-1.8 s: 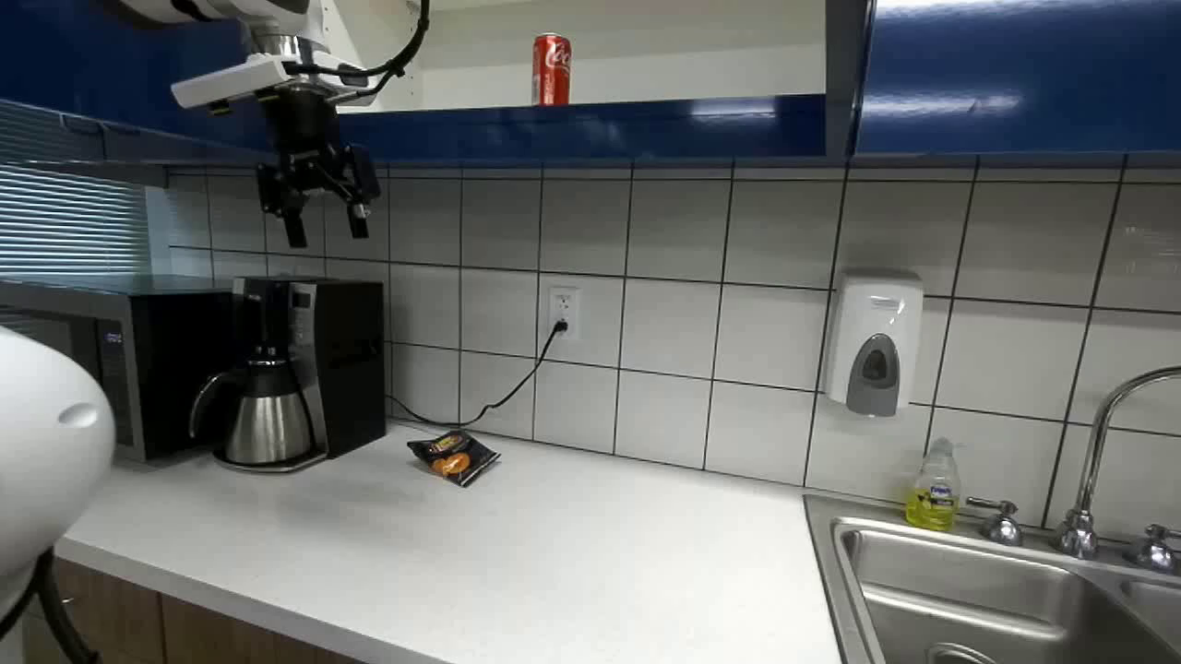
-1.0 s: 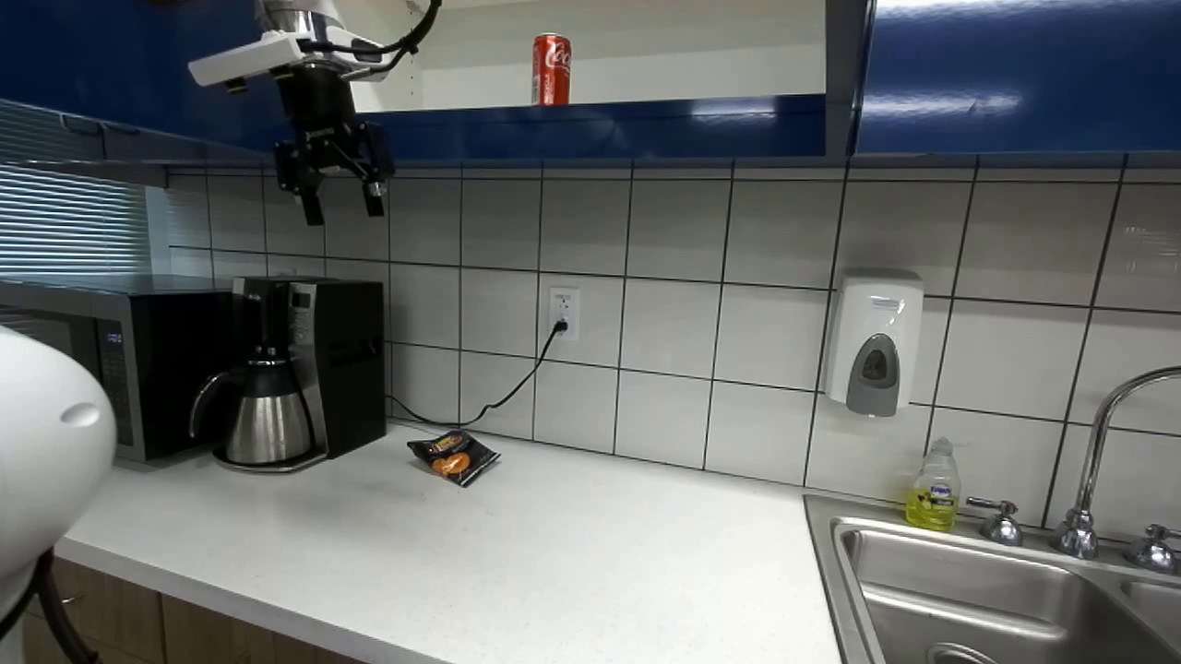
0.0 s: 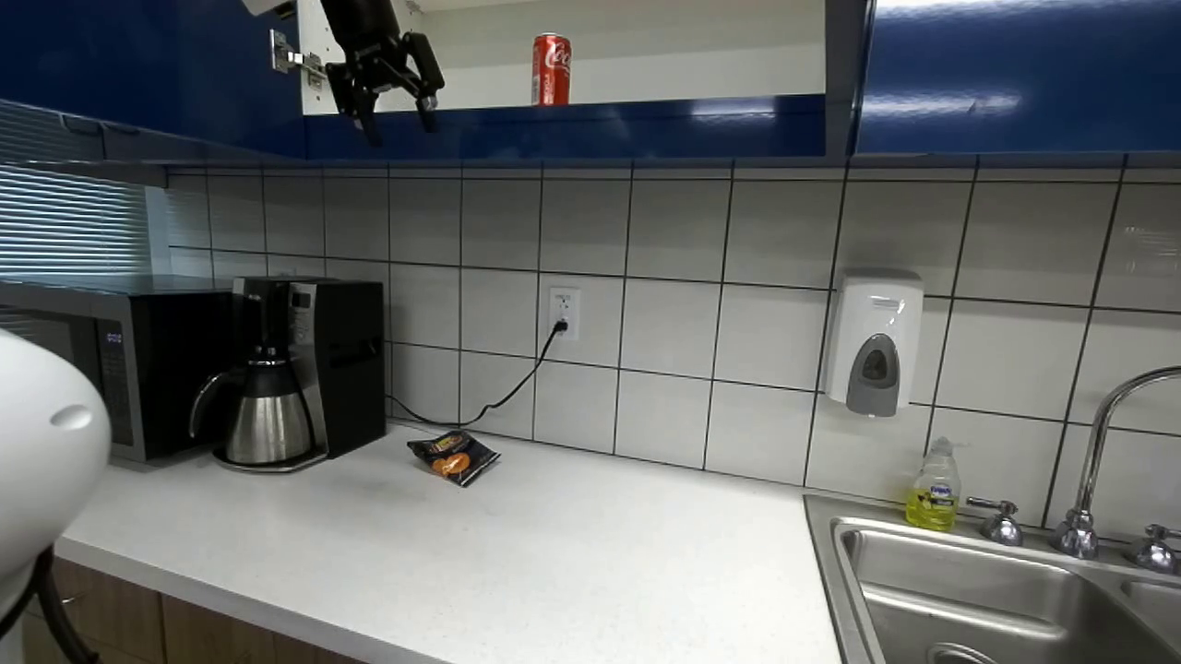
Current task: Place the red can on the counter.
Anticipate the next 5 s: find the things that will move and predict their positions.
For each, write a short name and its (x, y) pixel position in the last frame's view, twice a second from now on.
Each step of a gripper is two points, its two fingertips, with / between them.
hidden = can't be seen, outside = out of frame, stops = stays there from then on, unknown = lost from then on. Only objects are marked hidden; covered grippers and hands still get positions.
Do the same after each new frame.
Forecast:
gripper: (434, 133)/(382, 148) (489, 109)/(439, 126) (515, 81)/(466, 99) (526, 57)/(479, 76) (538, 56)/(493, 76) (551, 66)/(507, 84) (563, 70)/(520, 88) (568, 72)/(526, 89) (571, 79)/(536, 93) (569, 84)/(541, 95) (550, 77)/(522, 88)

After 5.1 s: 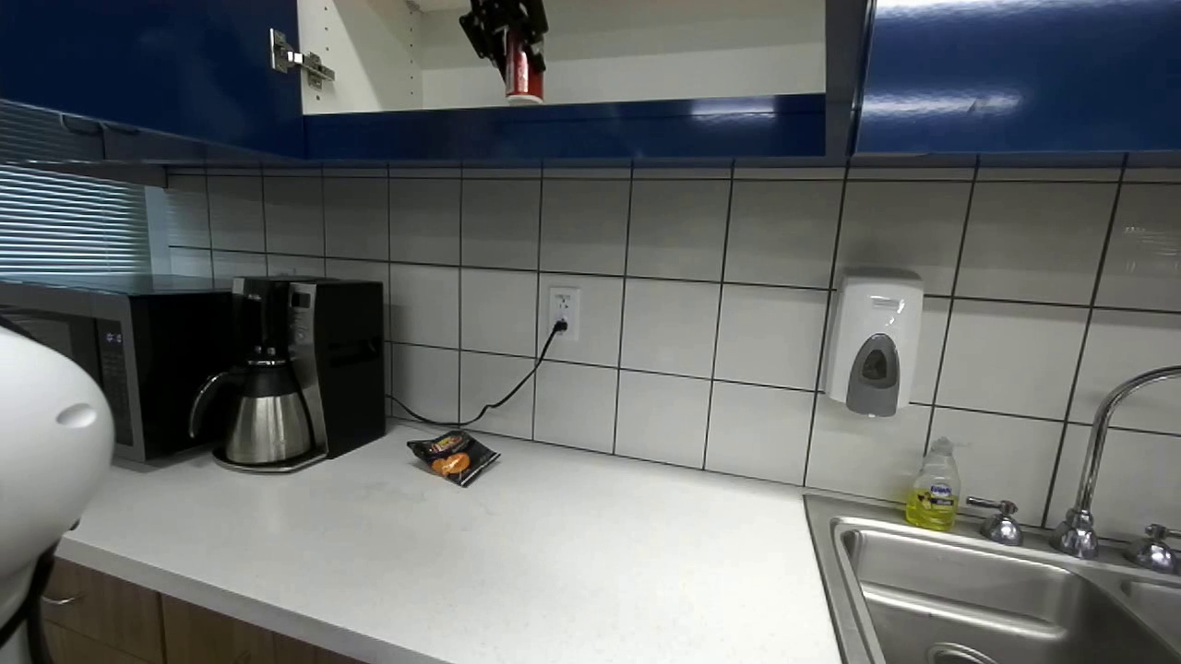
red soda can: (524, 65) (502, 45) (466, 41) (416, 100) (400, 195) (426, 302) (447, 400) (462, 443) (478, 485) (481, 494) (483, 493)
gripper: (541, 72)/(513, 82) (526, 44)/(497, 55) (487, 36)/(457, 49) (433, 101)/(399, 112) (423, 205)/(388, 213) (447, 313)/(412, 316) (465, 411)/(432, 409) (482, 472)/(448, 470) (496, 496)/(462, 494) (498, 503)/(466, 500) (500, 499)/(453, 496)

